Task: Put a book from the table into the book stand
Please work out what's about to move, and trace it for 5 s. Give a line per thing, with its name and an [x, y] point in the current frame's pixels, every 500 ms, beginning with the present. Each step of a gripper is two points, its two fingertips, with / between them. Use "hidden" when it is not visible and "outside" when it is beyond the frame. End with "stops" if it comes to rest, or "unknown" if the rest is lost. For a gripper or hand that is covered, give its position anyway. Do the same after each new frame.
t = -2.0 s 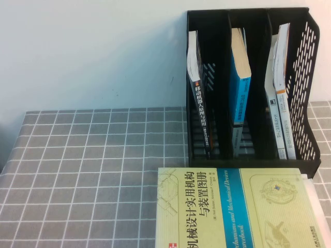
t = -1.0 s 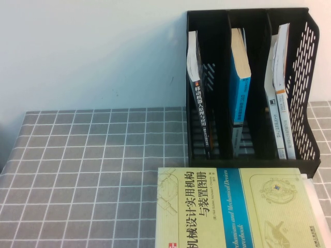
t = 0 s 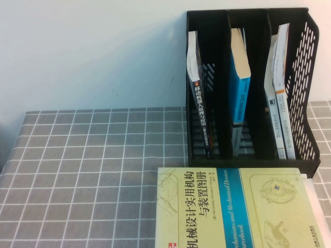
thick yellow book with blue spine: [234, 216] [234, 216] [234, 216] [234, 216] [209, 212] [207, 212] [201, 205] [193, 193] [185, 162] [199, 107] [230, 55]
white book with black logo: [274, 98] [274, 98] [274, 98] [274, 98] [274, 98] [274, 98] [274, 98] [274, 98] [281, 99] [290, 100] [287, 99]
white book with orange stripe: [283, 90] [283, 90] [283, 90] [283, 90] [283, 90] [283, 90] [283, 90] [283, 90] [292, 91] [305, 91] [303, 91]
robot's left gripper: outside outside [109, 204]/[109, 204] [140, 211]/[142, 209] [129, 222]/[140, 201] [139, 232]/[145, 209] [150, 223]/[152, 213] [143, 197]/[146, 190] [136, 160]/[139, 154] [142, 75]/[148, 67] outside
robot's right gripper: outside outside outside [327, 218]/[327, 218] [291, 214]/[291, 214] [285, 215]/[285, 215] [285, 194]/[285, 194] [263, 94]/[263, 94] [259, 97]/[259, 97] [327, 50]/[327, 50] [321, 37]/[321, 37]

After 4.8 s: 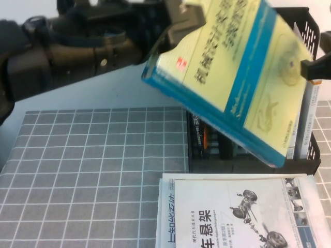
thick yellow book with blue spine: [231, 71] [229, 29] [229, 9] [232, 25] [224, 36] [223, 48] [226, 61] [227, 73] [222, 84] [230, 80] [239, 78]
white book with black logo: [290, 99] [284, 98] [282, 98] [287, 100] [281, 99] [286, 98] [293, 97] [298, 97] [295, 98] [291, 98] [285, 98]
white book with orange stripe: [305, 91] [299, 91] [294, 91] [307, 93] [295, 91] [298, 90] [307, 89] [313, 88] [309, 90] [305, 90] [299, 90]
robot's left gripper: [193, 19]/[205, 12] outside outside outside outside outside outside [204, 11]/[216, 7] [206, 31]/[218, 29] [194, 26]/[206, 21] [236, 40]/[249, 39]
robot's right gripper: outside [291, 62]/[291, 62] [249, 114]/[249, 114] [319, 69]/[319, 68] [318, 65]/[318, 65] [263, 119]/[263, 119] [318, 101]/[318, 101] [323, 100]/[323, 100] [302, 101]/[302, 101] [284, 102]/[284, 102] [325, 74]/[325, 74]

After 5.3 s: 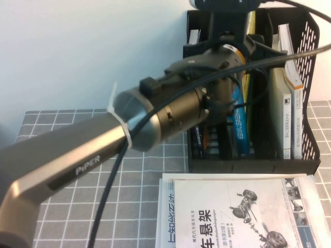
thick yellow book with blue spine: [243, 83] [251, 86] stops
robot's left gripper: [238, 43]/[254, 43] outside outside [109, 107]/[109, 107] [88, 164]/[88, 164] [86, 168]/[86, 168] [9, 195]/[9, 195] outside stops
robot's right gripper: outside [297, 150]/[297, 150] outside outside outside outside outside outside outside outside outside

